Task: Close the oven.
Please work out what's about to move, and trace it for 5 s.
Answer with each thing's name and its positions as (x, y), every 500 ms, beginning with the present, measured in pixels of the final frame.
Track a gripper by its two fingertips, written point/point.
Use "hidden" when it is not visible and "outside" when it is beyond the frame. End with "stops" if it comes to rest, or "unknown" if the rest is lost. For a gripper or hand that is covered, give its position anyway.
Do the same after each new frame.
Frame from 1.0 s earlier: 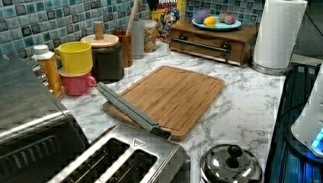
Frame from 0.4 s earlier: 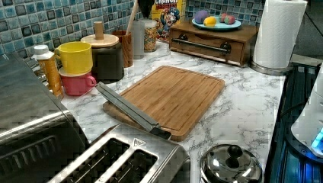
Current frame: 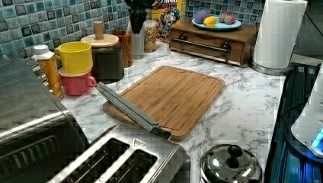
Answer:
glass oven door with gray handle: (109, 117) (109, 117) (109, 117) (109, 117) (109, 117) (109, 117) (109, 117) (109, 117) (109, 117) (109, 117) (105, 111)
black robot gripper: (137, 34)/(135, 32) (141, 54)/(139, 53) (145, 75)/(142, 73) (143, 92)/(141, 90) (138, 106)/(136, 104) (135, 110)/(132, 108) (134, 110)/(131, 108) (132, 111)/(129, 108) (131, 111)/(128, 109) (131, 111)/(128, 109) (124, 100)/(121, 98)

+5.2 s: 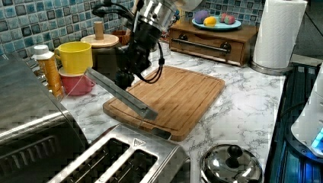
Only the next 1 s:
glass oven door with gray handle: (102, 109) (81, 102) (67, 101)
black robot gripper: (120, 95)/(117, 92) (79, 81)/(76, 78) (52, 66)/(48, 64)

